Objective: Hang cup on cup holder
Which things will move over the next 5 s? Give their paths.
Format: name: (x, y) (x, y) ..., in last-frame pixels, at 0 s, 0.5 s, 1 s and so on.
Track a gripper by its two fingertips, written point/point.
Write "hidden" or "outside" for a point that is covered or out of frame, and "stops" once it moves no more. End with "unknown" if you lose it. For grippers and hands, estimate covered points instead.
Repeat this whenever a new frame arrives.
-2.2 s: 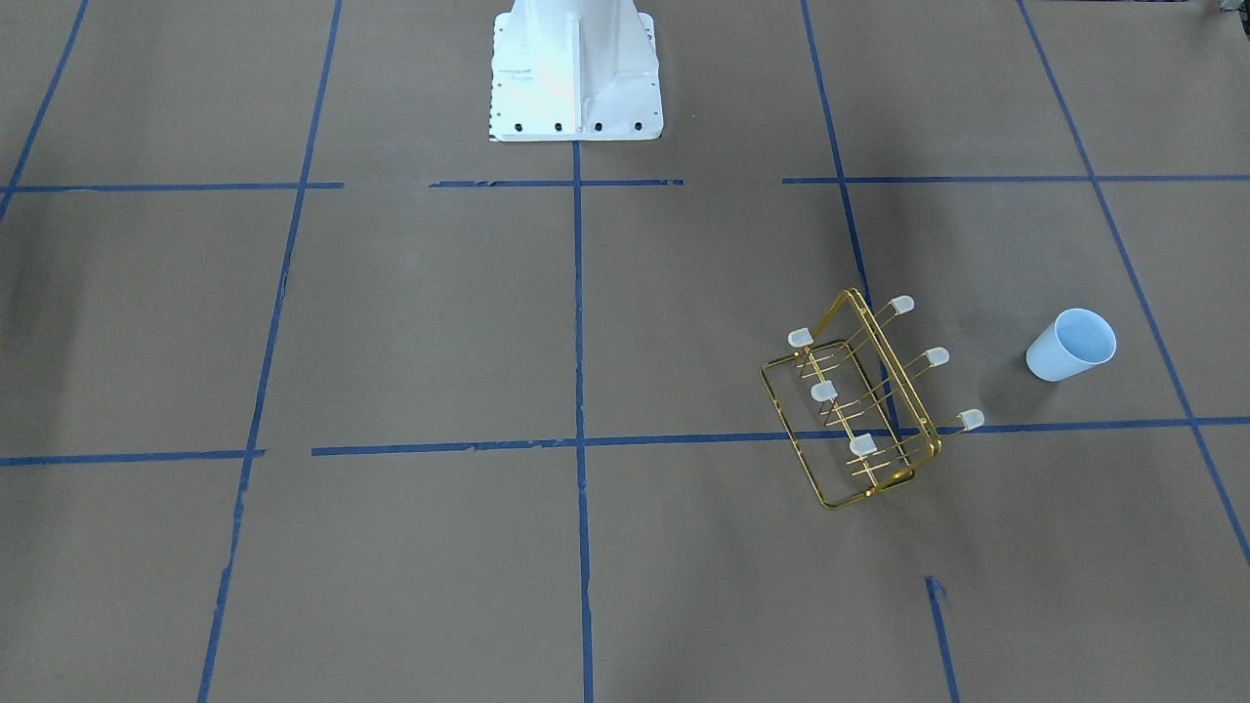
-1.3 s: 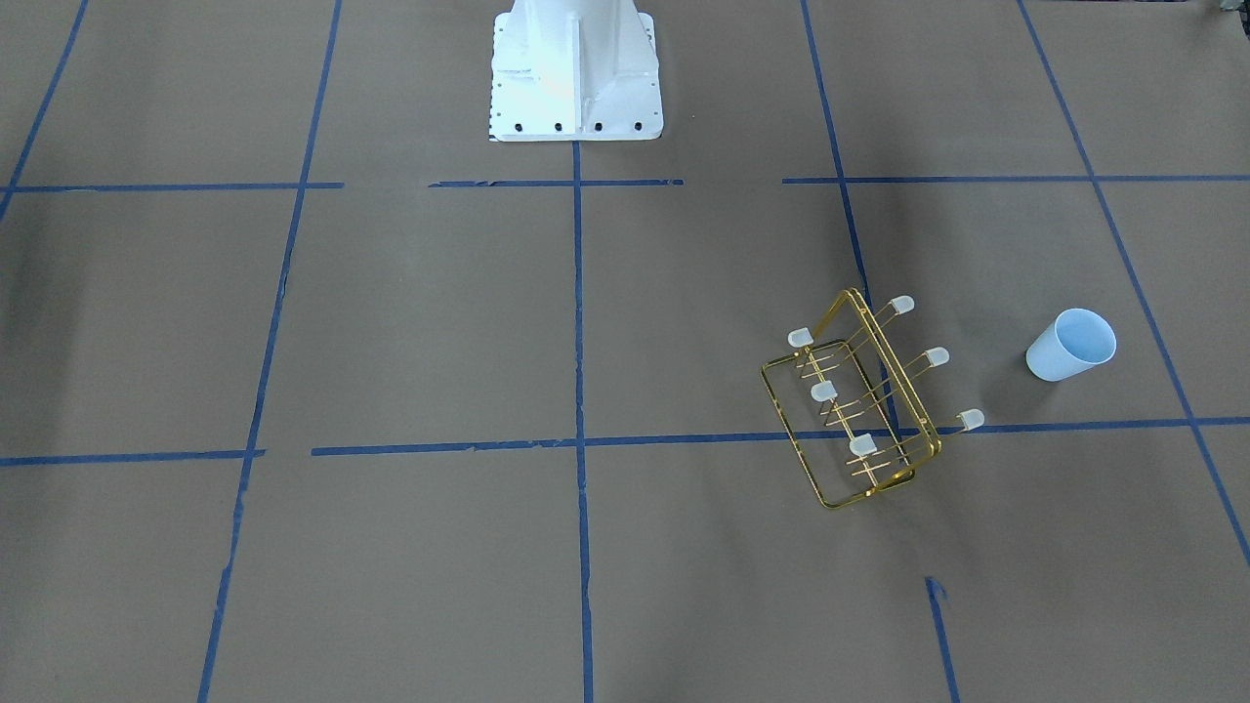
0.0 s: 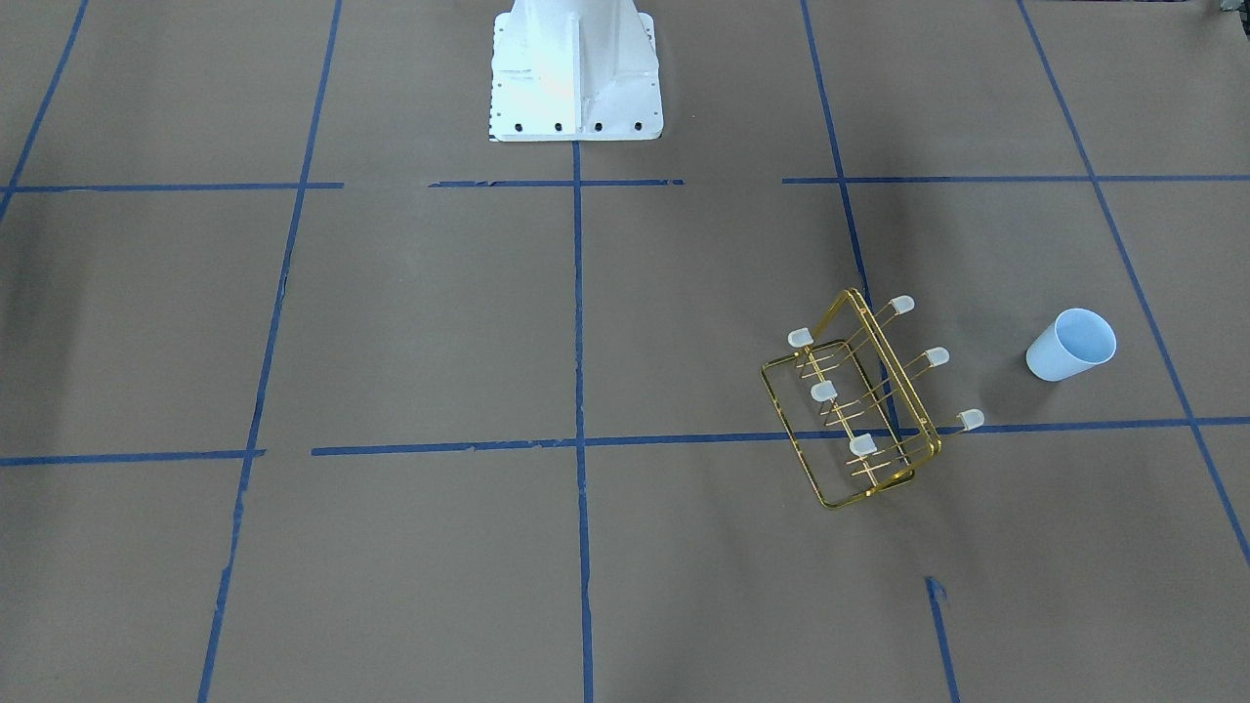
robot's left gripper: outside outside outside outside/(1215, 292) (1214, 306)/(1133, 301) (1177, 291)/(1102, 286) (1178, 274)/(1109, 269) (1183, 281)/(1119, 280) (1161, 289)/(1097, 292) (1137, 300)/(1073, 305) (1122, 313)/(1058, 319)

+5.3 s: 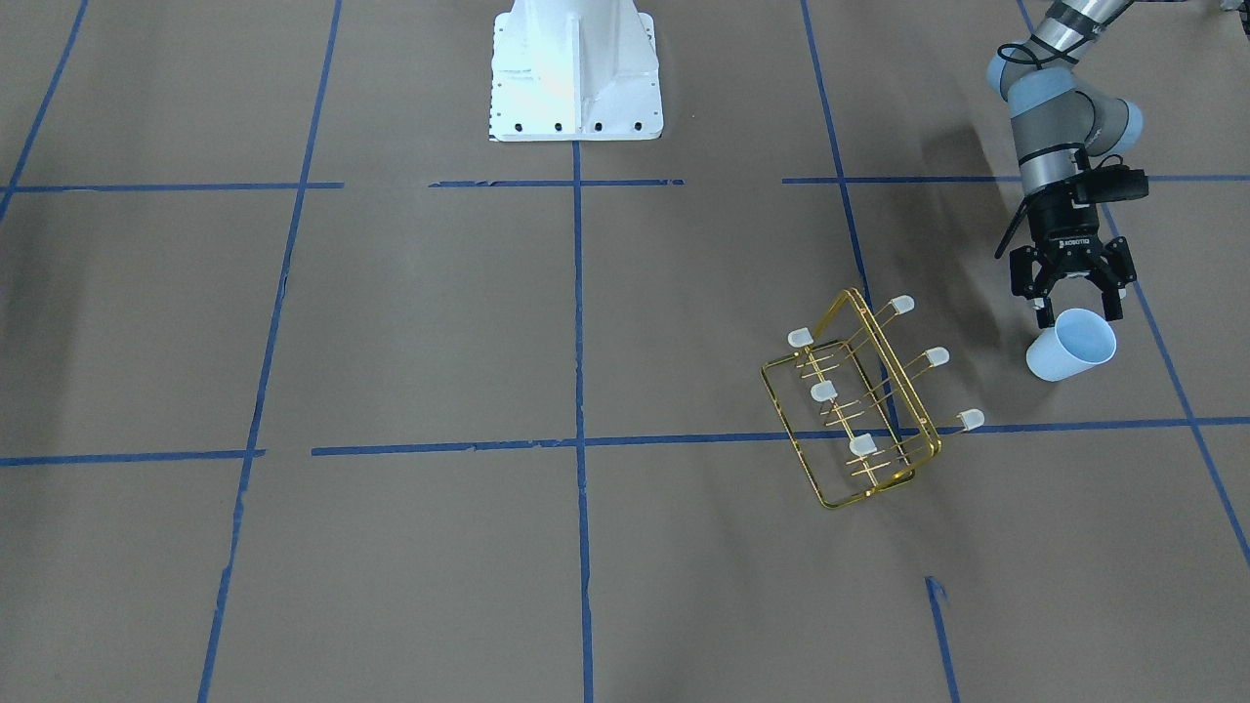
light blue cup: (1070, 344) (1068, 346) (1066, 348) (1066, 348) (1067, 348) (1068, 349) (1070, 349) (1068, 328) (1066, 291) (1073, 273) (1081, 258)
robot's left gripper: (1114, 321)/(1050, 328) (1099, 333)/(1036, 340) (1083, 342)/(1021, 349) (1082, 347)/(1022, 354) (1096, 354)/(1037, 363) (1097, 363)/(1037, 373) (1087, 372)/(1044, 379) (1076, 364)/(1032, 369) (1080, 321)/(1030, 321) (1097, 300)/(1037, 301) (1128, 281)/(1060, 290)

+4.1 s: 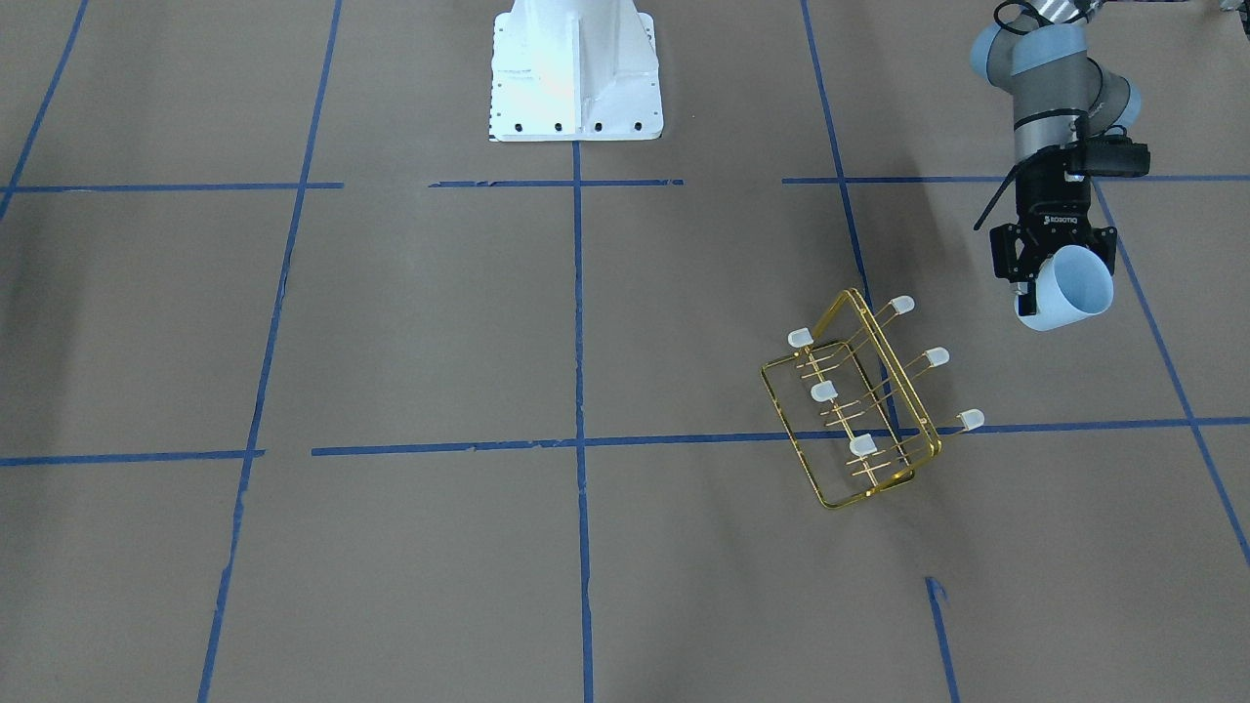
light blue cup: (1066, 287) (1074, 272) (1082, 256) (1103, 242) (1138, 230) (1157, 219) (1125, 216) (1063, 223) (1024, 235) (992, 249) (967, 262)
robot's left gripper: (1081, 318)/(1030, 317) (1100, 297)/(1040, 299) (1130, 279)/(1061, 289) (1144, 265)/(1080, 284) (1198, 241)/(1144, 274) (1203, 213)/(1173, 251) (1157, 206)/(1152, 240) (1089, 213)/(1098, 247) (1015, 225)/(1027, 255) (993, 248)/(1007, 272) (977, 261)/(995, 283)

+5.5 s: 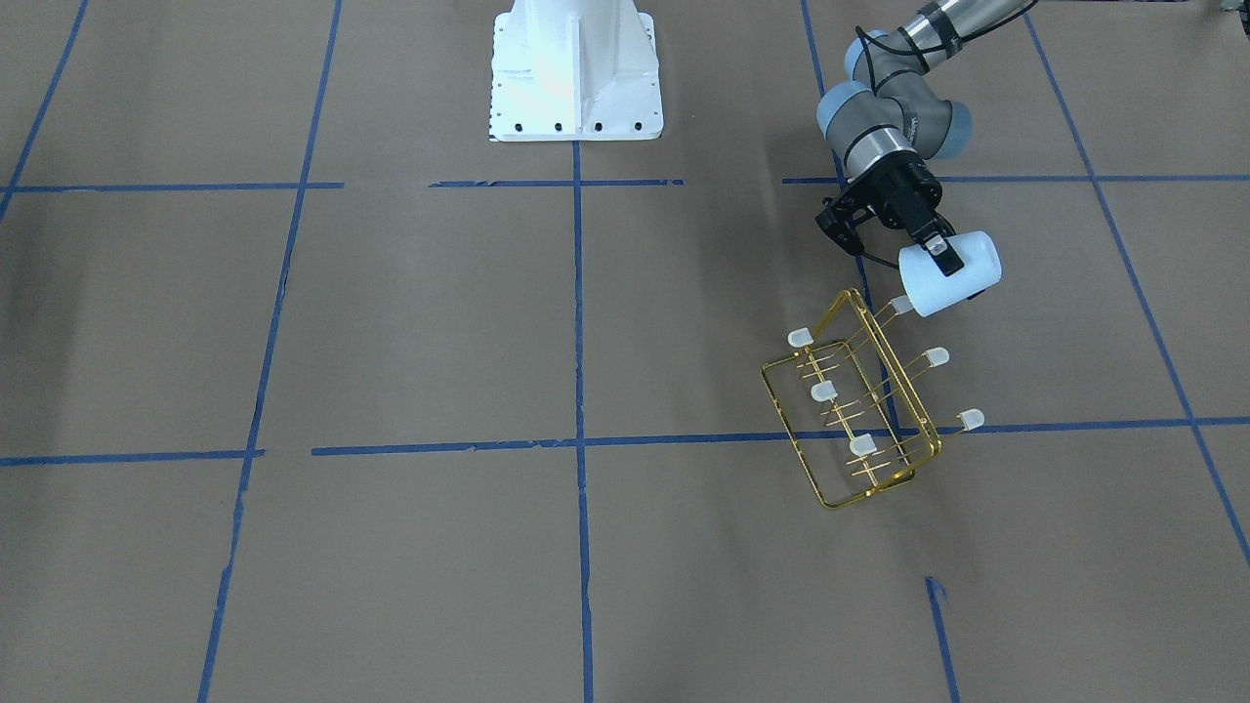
light blue cup: (949, 273) (934, 283) (922, 291) (913, 296) (896, 310) (883, 320) stops
robot's left gripper: (958, 272)/(978, 293) (942, 282)/(963, 302) (924, 293)/(947, 312) (916, 298)/(939, 316) (916, 298)/(939, 315) (909, 287)/(939, 313) (916, 284)/(945, 311) (969, 256)/(990, 289) (1040, 217)/(1027, 266) (1076, 218)/(1010, 263) (1053, 238)/(965, 253)

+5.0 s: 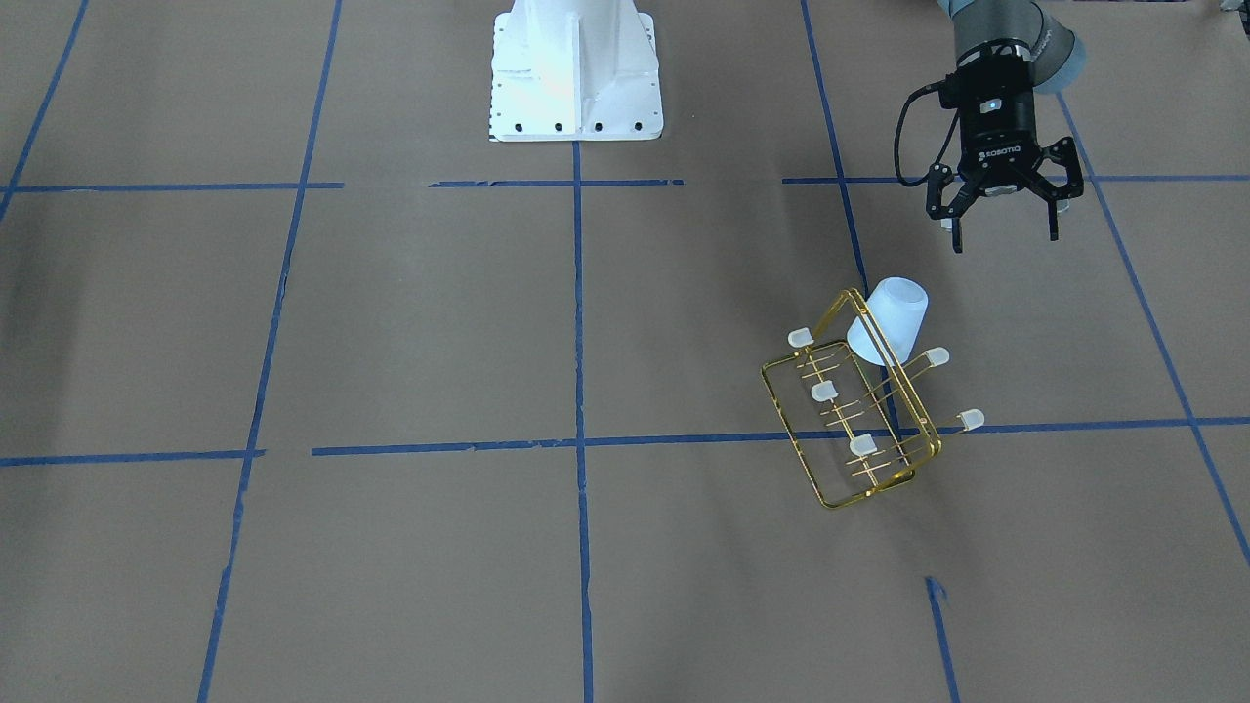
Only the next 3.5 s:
robot's left gripper: (1051, 239)/(963, 252) (1014, 252)/(932, 242) (1036, 269)/(958, 242) (1136, 279)/(1057, 249) (1248, 270)/(1167, 247) outside outside outside

